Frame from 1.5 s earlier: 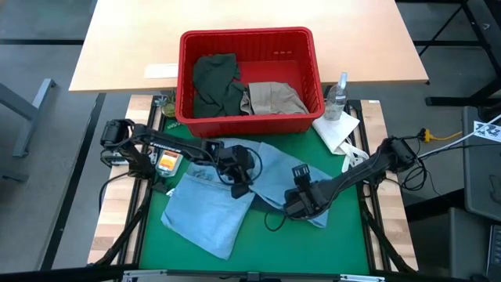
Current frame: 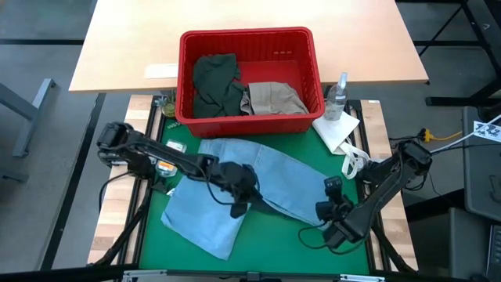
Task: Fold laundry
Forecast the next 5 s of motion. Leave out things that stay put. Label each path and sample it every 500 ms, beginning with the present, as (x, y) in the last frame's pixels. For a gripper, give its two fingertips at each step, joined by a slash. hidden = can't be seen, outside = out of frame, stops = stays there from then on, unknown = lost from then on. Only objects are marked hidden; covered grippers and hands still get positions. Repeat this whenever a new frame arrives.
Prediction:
right gripper: (321, 208)/(332, 204) (331, 195)/(342, 197) (330, 182)/(340, 186) (324, 185)/(335, 188) (319, 188)/(330, 190) (313, 199)/(325, 200) (313, 208)/(325, 207) (318, 216)/(329, 214) (319, 221)/(330, 217) stops

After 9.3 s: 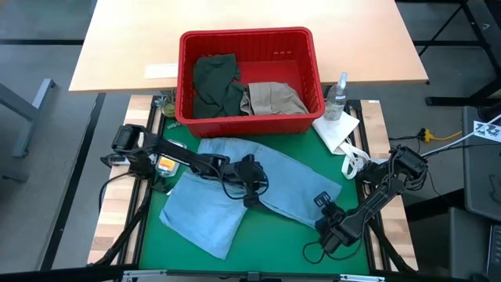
light blue jeans: (243, 190) (236, 189) (228, 188) (221, 188) (216, 190) stops
left gripper: (254, 186)/(255, 182) (240, 179)/(241, 174) (226, 173)/(226, 167) (210, 166)/(209, 160) (201, 162)/(200, 157) (201, 162)/(199, 156) (205, 163)/(203, 158) (211, 166)/(208, 160) stops
right gripper: (320, 216)/(323, 214) (293, 187)/(296, 185) (266, 158)/(269, 156) (236, 141)/(239, 139) (218, 144)/(221, 142) (213, 145)/(216, 143) (212, 143)/(214, 140) (211, 141)/(214, 139) (210, 140)/(213, 137) (211, 139)/(218, 133) (223, 155)/(231, 148)

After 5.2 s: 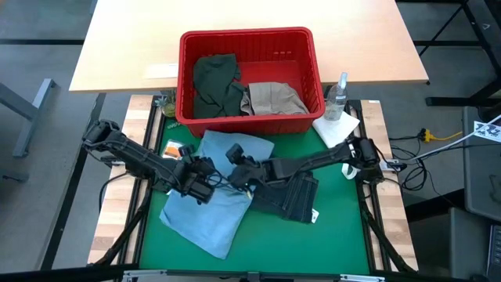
light blue jeans: (218, 190) (218, 190) (223, 199) (234, 206) stops
folded dark jeans: (282, 191) (282, 191) (288, 188) (299, 185) stops
left gripper: (212, 169)/(209, 165) (214, 171)/(211, 168) (215, 177)/(214, 174) (218, 189)/(217, 184) (214, 181)/(212, 172) (206, 175)/(205, 163) (202, 176)/(200, 162) (204, 178)/(201, 164) (207, 178)/(204, 165) (209, 173)/(207, 168) (204, 170)/(202, 166)
right gripper: (231, 167)/(239, 159) (251, 172)/(258, 168) (265, 178)/(268, 175) (277, 176)/(279, 173) (279, 174)/(282, 171) (279, 174)/(282, 171) (279, 174)/(282, 171) (279, 174)/(282, 171) (279, 174)/(282, 171) (279, 174)/(281, 171) (275, 172)/(277, 169)

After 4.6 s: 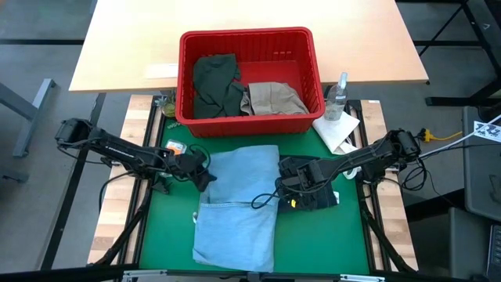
left gripper: (210, 172)/(208, 168) (202, 169)/(201, 165) (200, 170)/(198, 163) (201, 173)/(197, 161) (204, 167)/(196, 154) (208, 164)/(202, 152) (209, 164)/(207, 156) (211, 159)/(206, 152) (214, 156)/(209, 151) (217, 163)/(214, 157) (220, 175)/(214, 171)
right gripper: (279, 174)/(281, 171) (274, 171)/(277, 168) (271, 172)/(275, 168) (269, 175)/(275, 170) (269, 167)/(276, 162) (268, 163)/(276, 158) (268, 162)/(275, 157) (268, 158)/(272, 155) (267, 158)/(271, 155) (267, 164)/(272, 161) (261, 175)/(267, 170)

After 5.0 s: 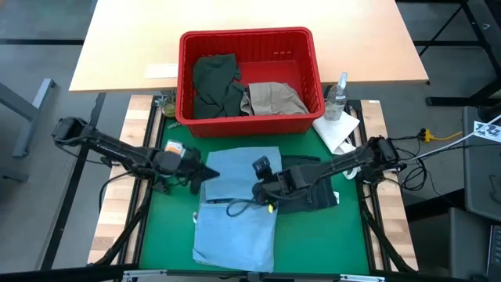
left gripper: (220, 175)/(214, 171) (219, 195)/(217, 192) (219, 197)/(217, 195) (218, 197)/(216, 194) (218, 197)/(215, 194) (218, 197)/(215, 194) (218, 196)/(216, 194) (219, 195)/(216, 193) (218, 197)/(216, 193) (201, 232)/(206, 225) (200, 258)/(207, 247)
right gripper: (261, 175)/(267, 170) (262, 193)/(268, 188) (268, 196)/(275, 191) (265, 211)/(272, 206) (266, 231)/(273, 224) (271, 255)/(276, 245) (268, 257)/(273, 249) (263, 255)/(267, 250) (261, 253)/(263, 250) stops

